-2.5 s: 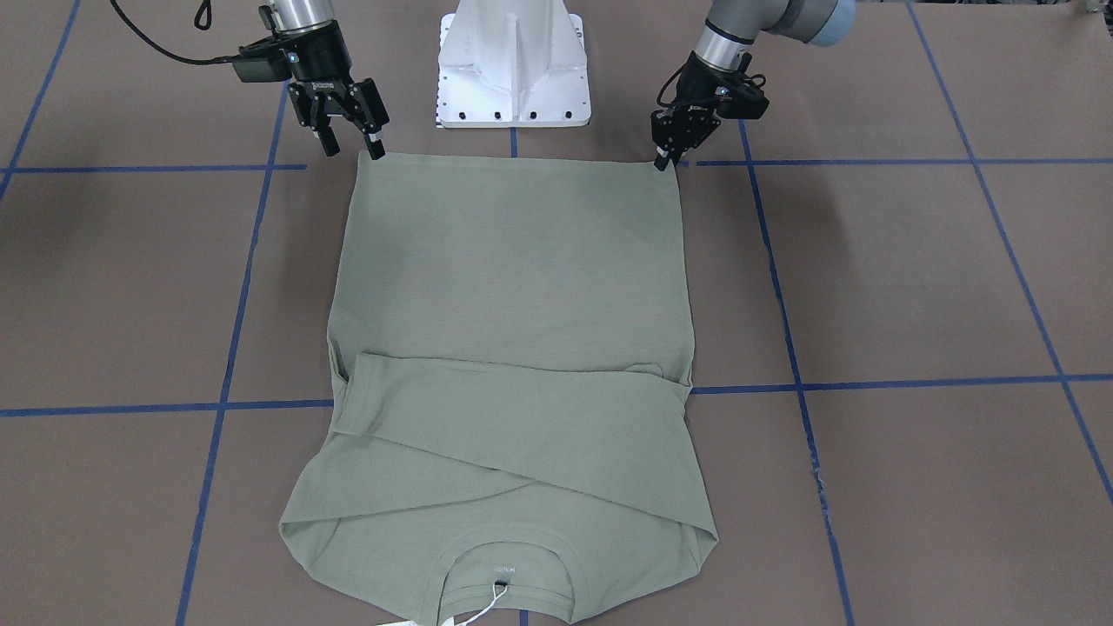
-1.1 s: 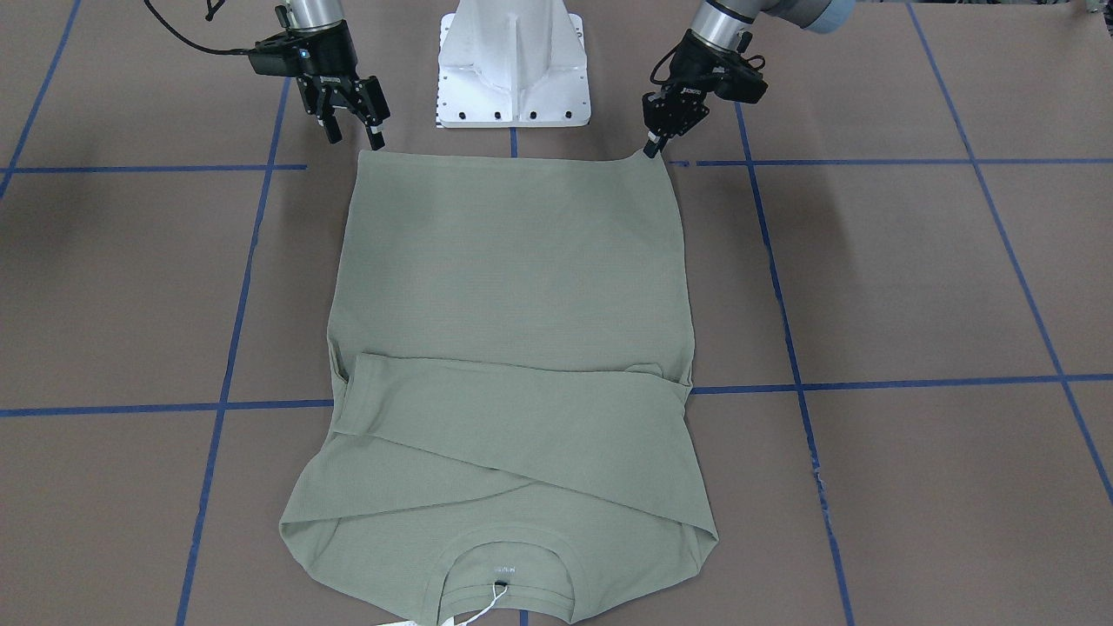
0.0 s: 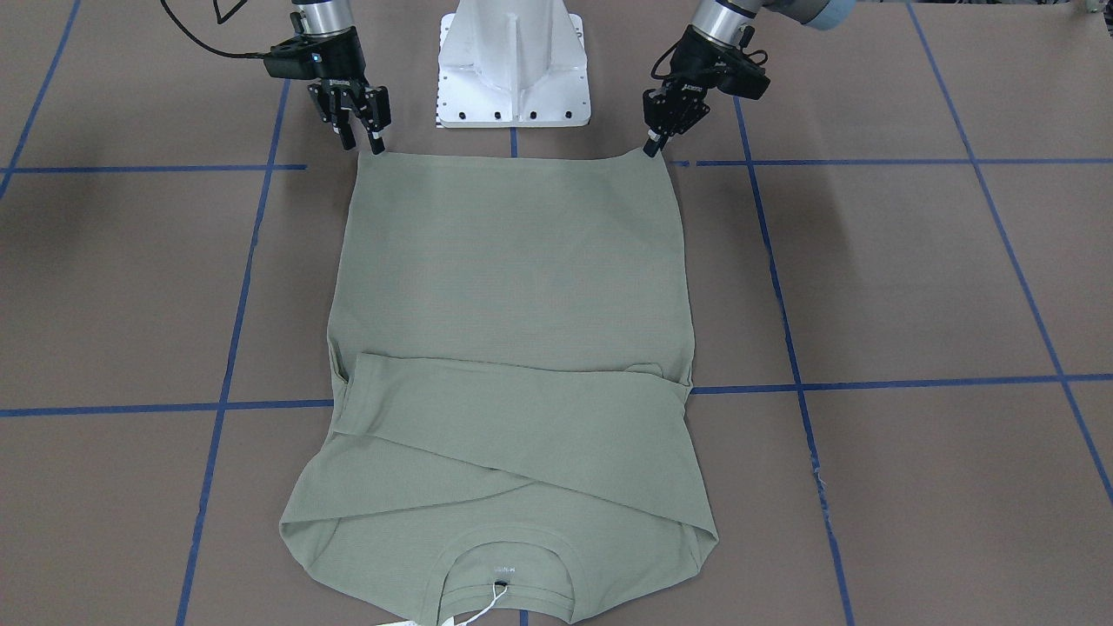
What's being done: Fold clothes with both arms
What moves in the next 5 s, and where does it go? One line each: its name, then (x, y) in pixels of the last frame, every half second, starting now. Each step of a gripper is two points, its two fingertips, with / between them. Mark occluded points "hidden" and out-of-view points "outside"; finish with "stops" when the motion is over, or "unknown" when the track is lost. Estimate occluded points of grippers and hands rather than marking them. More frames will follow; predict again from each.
olive green shirt: (508, 386) (508, 386) (508, 386) (509, 352) (511, 286) (514, 313) (517, 347) (518, 359) (520, 371) stops
robot's left gripper: (650, 156)/(649, 156) (650, 156)/(649, 156) (651, 157)/(649, 156) (651, 135)/(650, 135) (662, 9)/(660, 8) (658, 72)/(656, 71) (679, 181)/(677, 181) (680, 284)/(678, 284) (699, 376)/(697, 376) (708, 419)/(705, 419) (713, 438)/(711, 438)
robot's right gripper: (380, 154)/(352, 150) (381, 155)/(358, 152) (367, 157)/(366, 157) (348, 126)/(348, 125) (333, 46)/(332, 46) (333, 71)/(333, 71) (352, 216)/(351, 216) (341, 332)/(341, 332) (324, 438)/(324, 438) (308, 460)/(307, 460) (299, 467)/(298, 466)

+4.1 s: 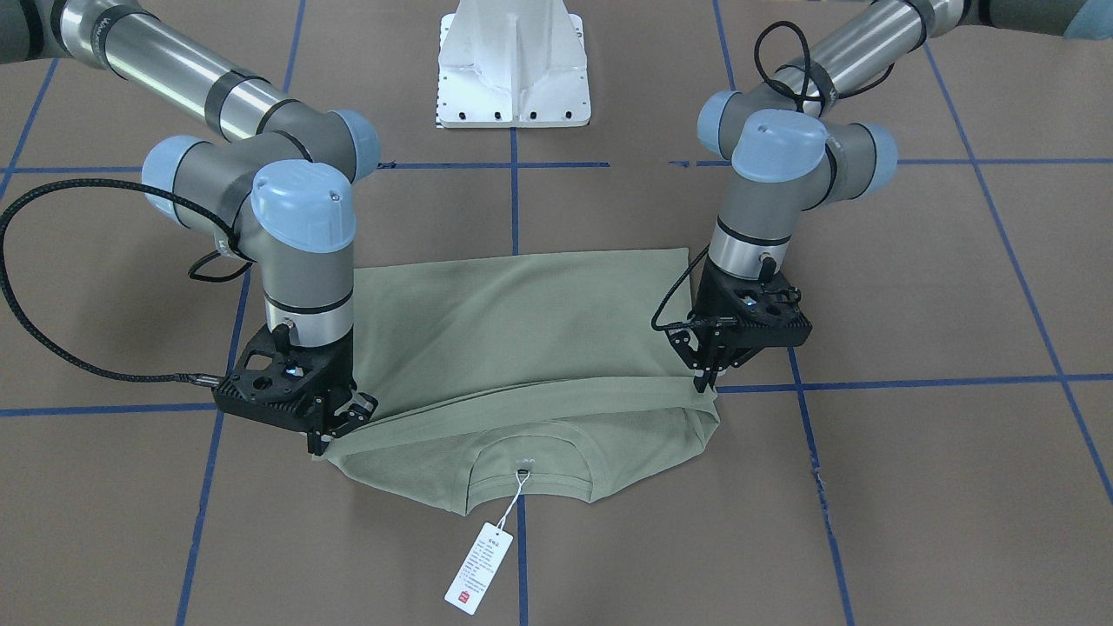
olive green shirt: (520, 374) (520, 376) (520, 378) (520, 379) (520, 379) (520, 379) (520, 379) (520, 379) (520, 379) (537, 385) (571, 396)
robot's left gripper: (703, 388)/(701, 388) (708, 425)/(706, 425) (713, 440)/(711, 440) (727, 410)/(683, 403) (754, 309)/(695, 295) (717, 267)/(686, 263) (699, 272)/(672, 271) (684, 272)/(662, 271) (678, 273)/(674, 273) (700, 284)/(699, 284) (773, 338)/(771, 338)
robot's right gripper: (320, 449)/(319, 449) (305, 462)/(305, 462) (301, 467)/(299, 467) (348, 461)/(312, 455) (365, 438)/(289, 436) stops

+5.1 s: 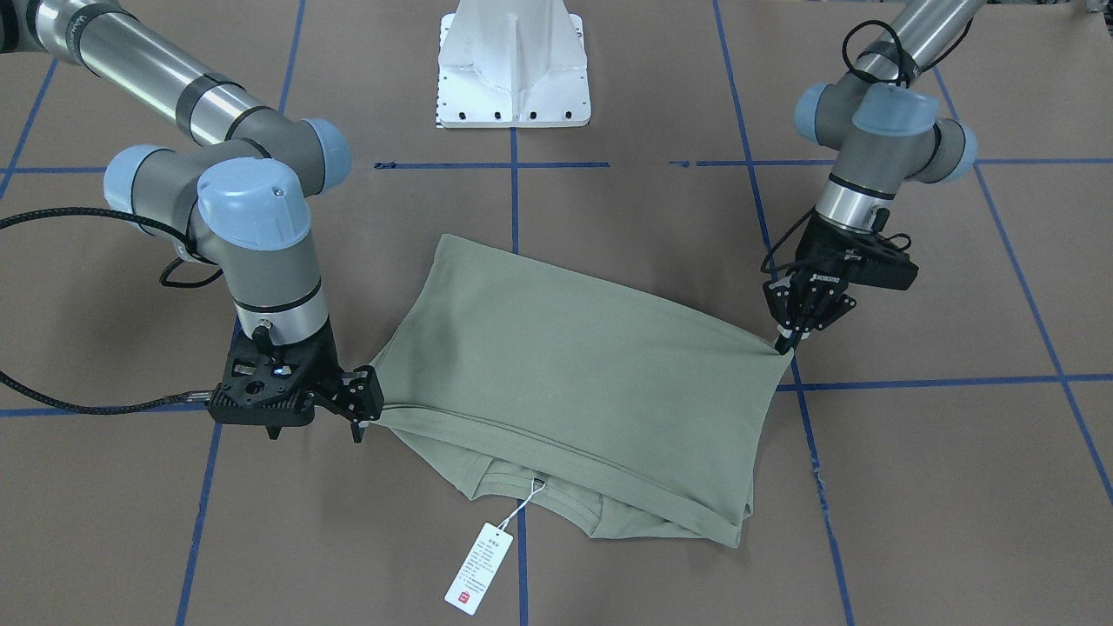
olive green shirt: (577, 398) (611, 427) (645, 456) (661, 469) (661, 469) (661, 469) (661, 469) (661, 469) (659, 468) (653, 461) (631, 444)
robot's left gripper: (781, 353)/(780, 352) (844, 487)/(843, 487) (887, 567)/(885, 567) (906, 524)/(849, 508) (880, 461)/(812, 438) (851, 448)/(786, 425) stops
robot's right gripper: (357, 437)/(281, 434) (358, 437)/(282, 434) (363, 432)/(287, 429) (409, 436)/(342, 427) (510, 444)/(461, 429) (521, 440)/(479, 429) (521, 433)/(481, 424) (518, 431)/(482, 423) (511, 429)/(489, 425) (508, 420)/(506, 420) (467, 347)/(465, 347)

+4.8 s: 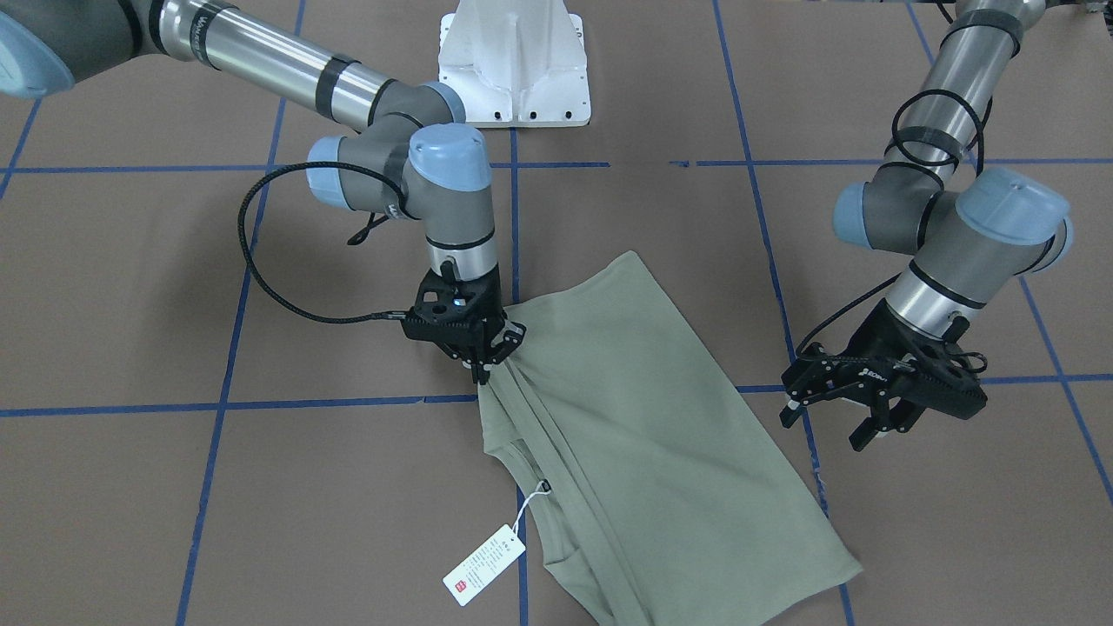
olive green shirt: (649, 457) (601, 421) (553, 385) (517, 358) stops
robot's left gripper: (850, 445)/(785, 423) (848, 444)/(783, 422) (844, 443)/(779, 420) (841, 441)/(777, 419) (838, 440)/(774, 418) (831, 438)/(768, 415) (827, 436)/(764, 413) (823, 435)/(760, 411) (819, 433)/(757, 410) stops
robot's right gripper: (484, 383)/(482, 382) (439, 283)/(438, 283) (408, 234)/(405, 234) (425, 231)/(390, 231) (450, 227)/(390, 231) (444, 227)/(386, 233) (440, 229)/(386, 233) (408, 247)/(370, 248) (378, 256)/(378, 256) (389, 247)/(388, 247) (441, 265)/(405, 267)

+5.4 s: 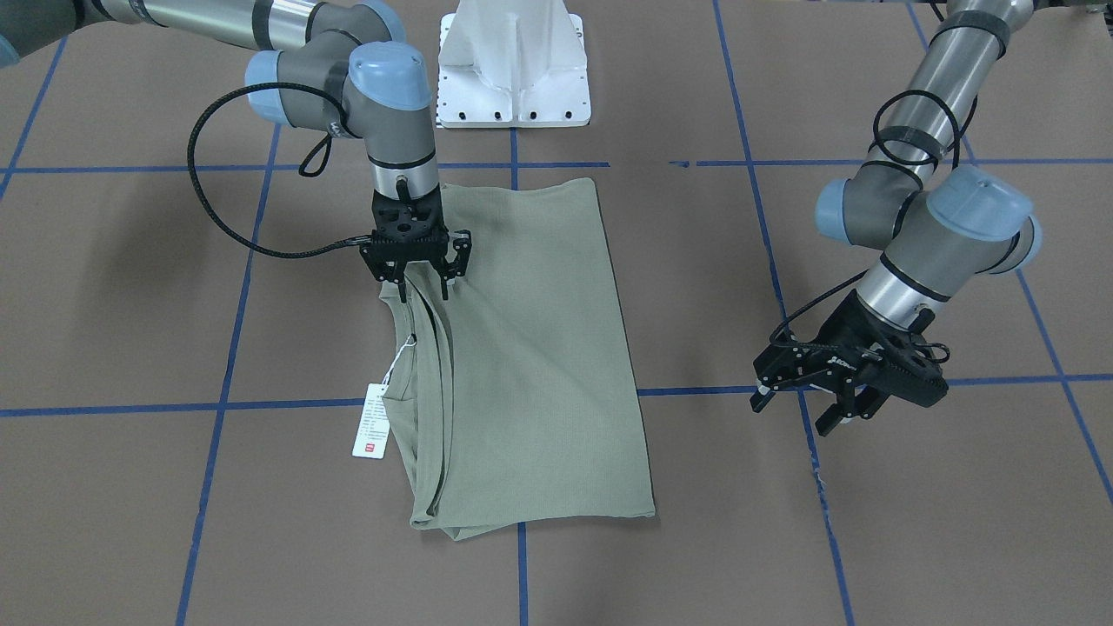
robot's left gripper: (815, 430)/(755, 408) (816, 429)/(756, 406) (815, 428)/(756, 406) (815, 428)/(755, 406) (814, 428)/(754, 405) (795, 413)/(736, 391) (719, 299)/(670, 276) (667, 205)/(629, 190) (623, 197)/(594, 194) (606, 195)/(577, 193) (601, 187)/(571, 184)
robot's right gripper: (444, 297)/(407, 299) (437, 309)/(405, 310) (429, 308)/(420, 308) (404, 301)/(403, 301) (384, 301)/(371, 301) (417, 299)/(356, 303) (405, 262)/(351, 264) (408, 213)/(367, 217) (410, 203)/(371, 208) stops

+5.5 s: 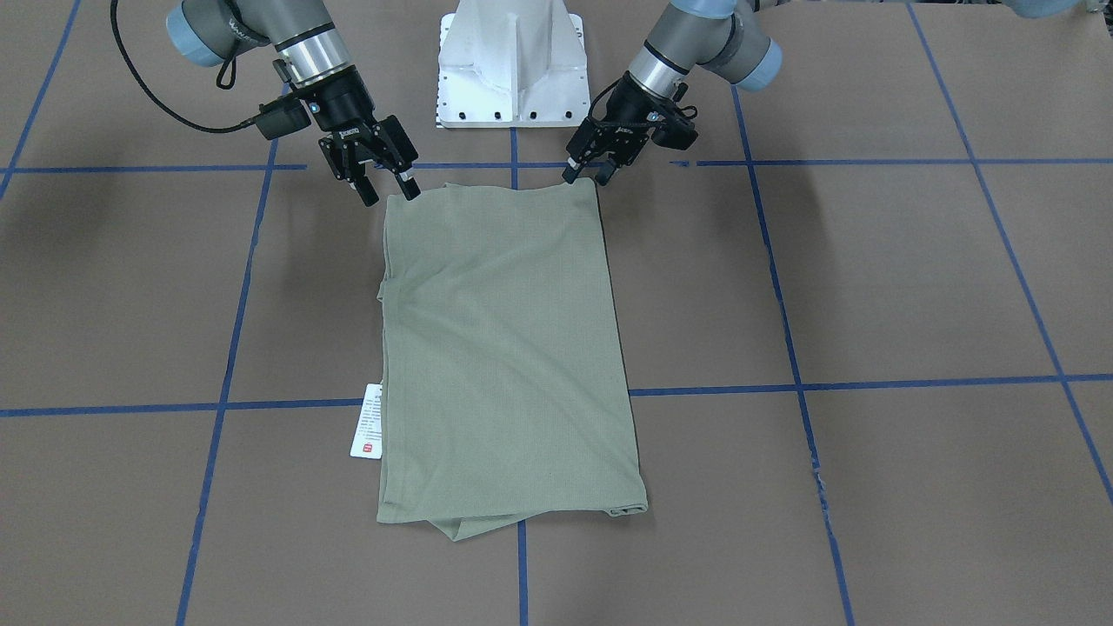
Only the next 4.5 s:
robot's left gripper: (597, 184)/(567, 181) (592, 185)/(562, 182) (584, 187)/(557, 185) (574, 192)/(560, 191) stops
robot's right gripper: (414, 200)/(376, 206) (415, 200)/(377, 206) (415, 200)/(377, 206) (418, 199)/(379, 204) (428, 198)/(390, 201) (441, 205)/(410, 197) (439, 207)/(409, 197) (440, 203)/(407, 192) (440, 210)/(411, 199) (442, 215)/(422, 207)

